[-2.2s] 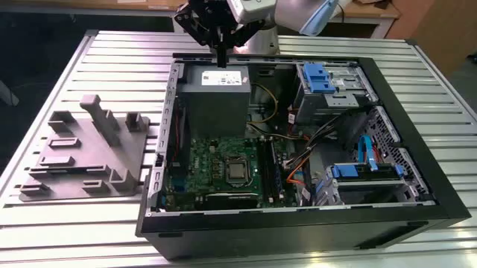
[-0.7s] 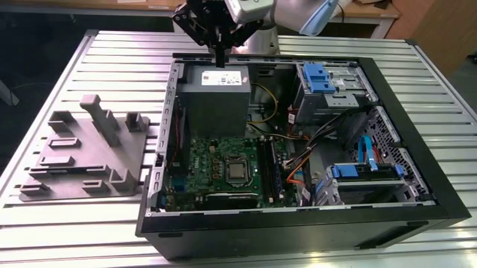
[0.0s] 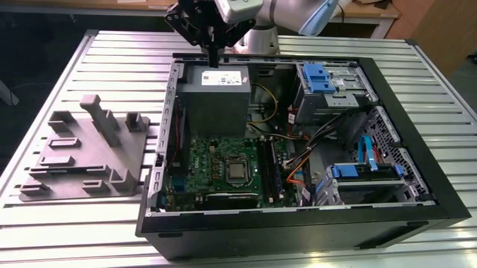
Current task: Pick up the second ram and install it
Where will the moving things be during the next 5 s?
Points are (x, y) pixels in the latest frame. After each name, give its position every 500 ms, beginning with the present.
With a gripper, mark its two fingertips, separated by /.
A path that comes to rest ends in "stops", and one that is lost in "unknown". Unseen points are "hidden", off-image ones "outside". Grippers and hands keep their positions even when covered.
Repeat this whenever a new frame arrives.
gripper: (214, 69)/(214, 69) (208, 69)/(207, 69) (200, 69)/(199, 69) (190, 69)/(190, 69) (179, 69)/(179, 69) (166, 70)/(166, 70) (154, 70)/(154, 70) (143, 70)/(143, 70) (131, 71)/(131, 71) (121, 72)/(121, 72) (112, 73)/(111, 73)

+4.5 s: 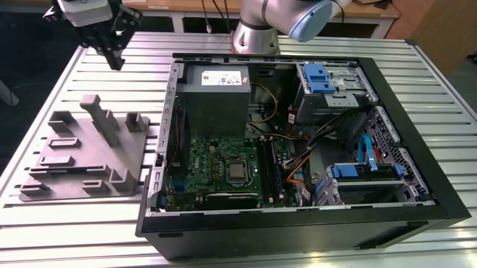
gripper: (121, 72)/(121, 72) (112, 73)/(111, 73) (104, 74)/(104, 74) (99, 74)/(98, 74) (98, 74)/(98, 74) (97, 76)/(97, 76) (96, 79)/(95, 79) (94, 81)/(94, 81) (90, 84)/(90, 84) (85, 86)/(85, 86) (83, 89)/(82, 89)

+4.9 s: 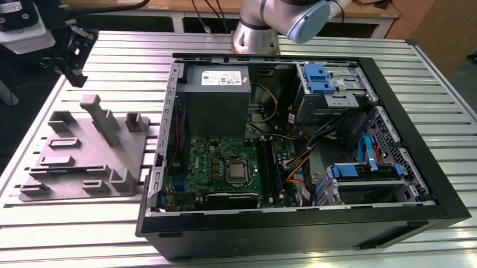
gripper: (83, 89)/(83, 89) (81, 91)/(81, 91) (79, 93)/(79, 93) (78, 95)/(77, 95) (77, 99)/(77, 99) (76, 102)/(76, 102) (75, 105)/(75, 105) (72, 109)/(72, 109) (70, 113)/(70, 113) (67, 117)/(67, 117) (66, 121)/(66, 121)

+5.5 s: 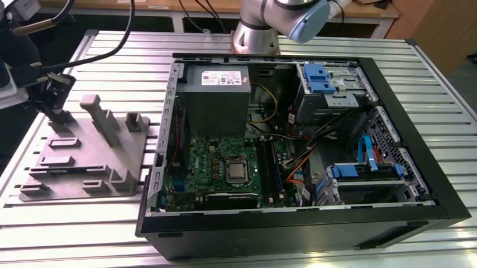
gripper: (65, 125)/(65, 125) (63, 128)/(63, 128) (61, 131)/(61, 131) (62, 133)/(62, 133) stops

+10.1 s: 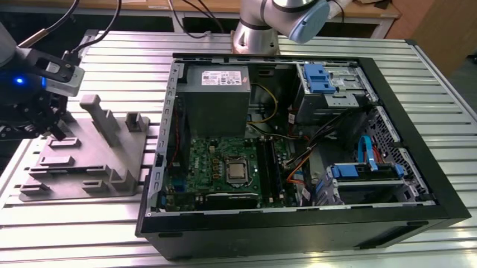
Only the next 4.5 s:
gripper: (62, 141)/(62, 141) (63, 142)/(63, 142) (63, 143)/(63, 143) (63, 144)/(63, 144) (65, 144)/(65, 144) (66, 145)/(66, 145) (64, 147)/(64, 148) (62, 152)/(62, 152) (61, 156)/(61, 157) (60, 160)/(60, 160)

